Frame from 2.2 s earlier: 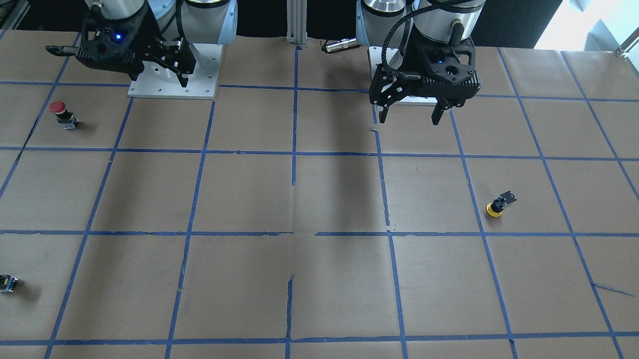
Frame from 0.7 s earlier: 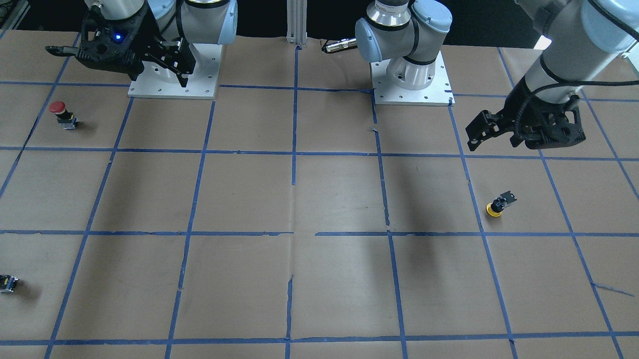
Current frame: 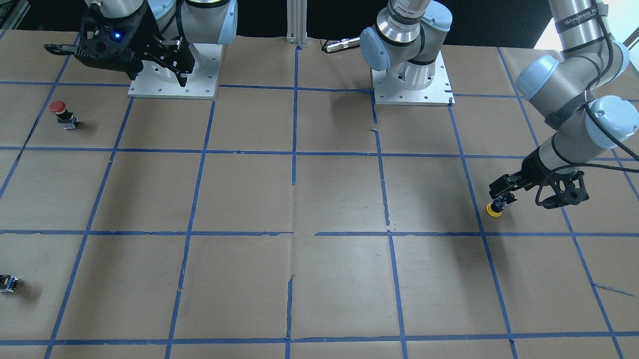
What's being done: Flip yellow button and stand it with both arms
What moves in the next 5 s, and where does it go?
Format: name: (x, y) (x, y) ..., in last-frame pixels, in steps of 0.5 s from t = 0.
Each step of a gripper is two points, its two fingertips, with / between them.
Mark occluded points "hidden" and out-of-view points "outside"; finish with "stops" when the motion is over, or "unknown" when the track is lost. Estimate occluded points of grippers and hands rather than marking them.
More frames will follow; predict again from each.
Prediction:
yellow push button: (500, 204) (500, 204) (494, 206) (486, 209) (467, 210) (397, 182) (327, 152) (257, 122) (249, 111) (244, 101) (240, 96)
robot's left gripper: (522, 187)/(491, 195) (522, 189)/(495, 197) (511, 195)/(493, 201) (507, 198)/(496, 201) (481, 200)/(469, 202) (407, 184)/(401, 184) (341, 163)/(339, 161) (270, 121)/(274, 117) (254, 100)/(261, 94) stops
robot's right gripper: (182, 83)/(137, 77) (182, 83)/(137, 77) (180, 83)/(135, 77) (180, 83)/(135, 77) (181, 84)/(136, 78) (180, 87)/(136, 80) (172, 94)/(134, 87) (200, 92)/(175, 90) (195, 80)/(175, 83) (199, 68)/(181, 76) (213, 84)/(198, 89)

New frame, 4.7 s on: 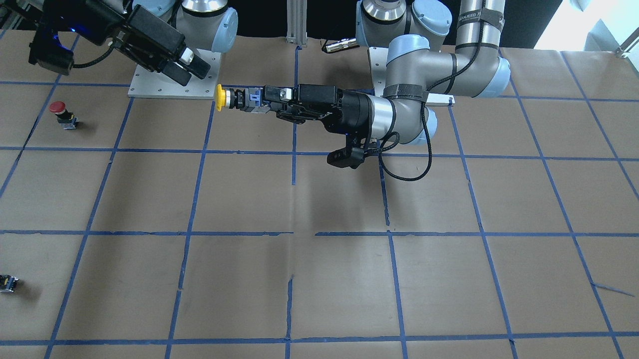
yellow push button: (242, 98) (239, 95) (237, 93) (235, 92) (227, 93) (214, 98) (201, 103) (166, 117) (114, 138) (63, 159) (38, 176)
robot's left gripper: (254, 99)/(260, 92) (251, 96)/(258, 88) (248, 92)/(254, 84) (247, 92)/(254, 84) (247, 91)/(254, 83) (247, 92)/(260, 74) (242, 83)/(241, 59) (266, 108)/(234, 88) (315, 131)/(271, 118) (386, 127)/(336, 125) (431, 118)/(378, 116)
robot's right gripper: (205, 73)/(189, 80) (222, 93)/(206, 96) (225, 108)/(210, 109) (223, 98)/(209, 97) (226, 97)/(217, 96) (225, 96)/(218, 95) (194, 109)/(188, 108) (134, 132)/(128, 130) (97, 146)/(82, 147) (46, 166)/(30, 165) (32, 185)/(15, 182)

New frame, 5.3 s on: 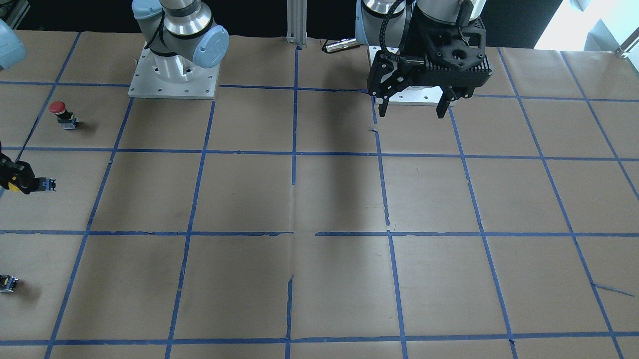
robot's left gripper: (439, 109)/(388, 108) (454, 112)/(406, 114) (455, 113)/(407, 115) (456, 110)/(408, 112) stops
robot's right gripper: (25, 193)/(8, 188) (19, 201)/(3, 194) (32, 199)/(16, 192) (28, 193)/(12, 186) (32, 193)/(16, 187) (36, 194)/(17, 187) (50, 190)/(14, 177) (46, 181)/(6, 171) (78, 156)/(34, 150) (156, 121)/(109, 118) (182, 99)/(135, 96)

